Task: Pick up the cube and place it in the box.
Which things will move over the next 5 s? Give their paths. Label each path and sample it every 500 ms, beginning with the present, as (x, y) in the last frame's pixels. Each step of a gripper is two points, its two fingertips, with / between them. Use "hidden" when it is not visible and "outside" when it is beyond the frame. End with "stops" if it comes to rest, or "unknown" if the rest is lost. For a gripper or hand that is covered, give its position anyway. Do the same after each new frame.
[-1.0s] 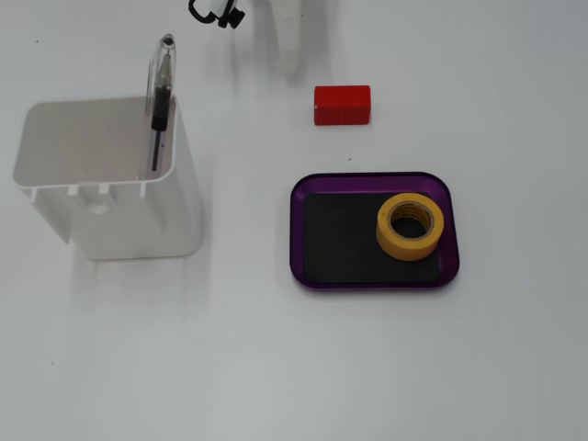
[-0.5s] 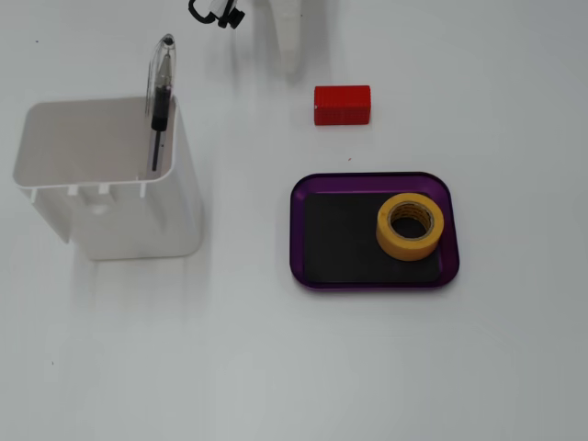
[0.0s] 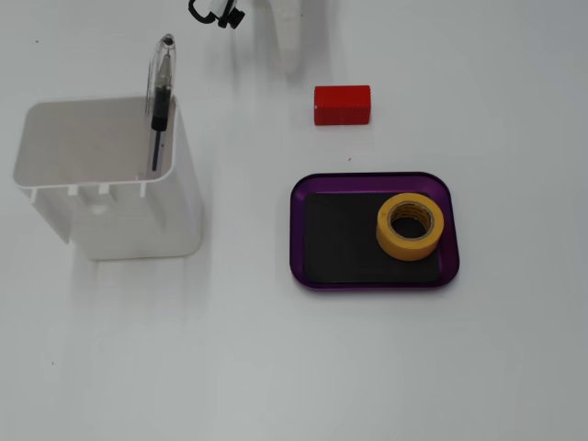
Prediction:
red block: (342, 105) (342, 105) (342, 105) (342, 105) (342, 105) (342, 105) (346, 103) (365, 93) (363, 142) (333, 198) (339, 216)
white robot gripper: (289, 72)/(289, 68) (289, 72)/(289, 68) (289, 56)/(289, 51) (315, 45)/(313, 40) (349, 49)/(346, 41) (343, 94)/(341, 74) (343, 128)/(342, 99) (366, 116)/(363, 96) (367, 164)/(362, 145) (331, 199)/(330, 179) (328, 165)/(327, 150)

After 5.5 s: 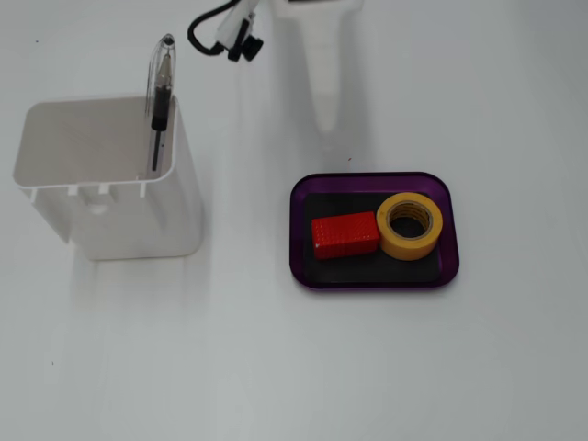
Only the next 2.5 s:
white robot gripper: (325, 130)/(324, 121) outside (308, 80)/(308, 76) (306, 74)/(306, 70) stops

